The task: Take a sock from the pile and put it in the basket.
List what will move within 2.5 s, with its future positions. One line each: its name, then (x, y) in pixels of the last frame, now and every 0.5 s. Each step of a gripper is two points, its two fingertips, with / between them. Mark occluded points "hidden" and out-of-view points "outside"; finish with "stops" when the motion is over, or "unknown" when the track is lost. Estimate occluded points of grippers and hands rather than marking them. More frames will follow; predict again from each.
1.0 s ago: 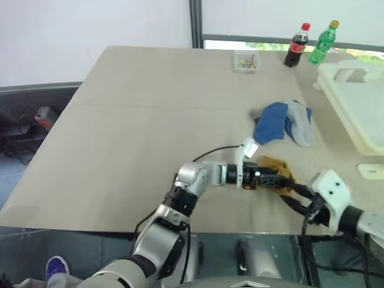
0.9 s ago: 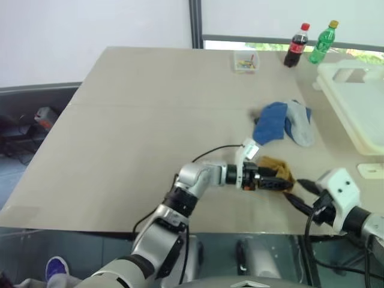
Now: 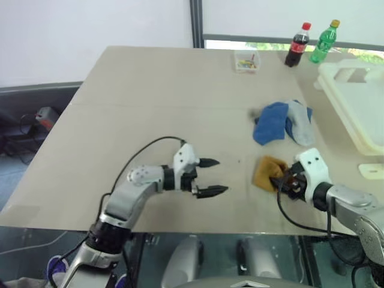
mustard yellow sock: (271, 174) (267, 172) (282, 143) (355, 85) hidden hidden
left gripper: (220, 163)/(229, 188) (220, 152)/(230, 179) (227, 133)/(241, 161) (248, 100)/(268, 126) (241, 104)/(261, 128) (234, 109)/(254, 130)
right gripper: (269, 178)/(277, 176) (265, 173)/(270, 171) (281, 144)/(284, 141) (353, 84)/(359, 78) (339, 83)/(349, 79) (325, 83)/(340, 81)

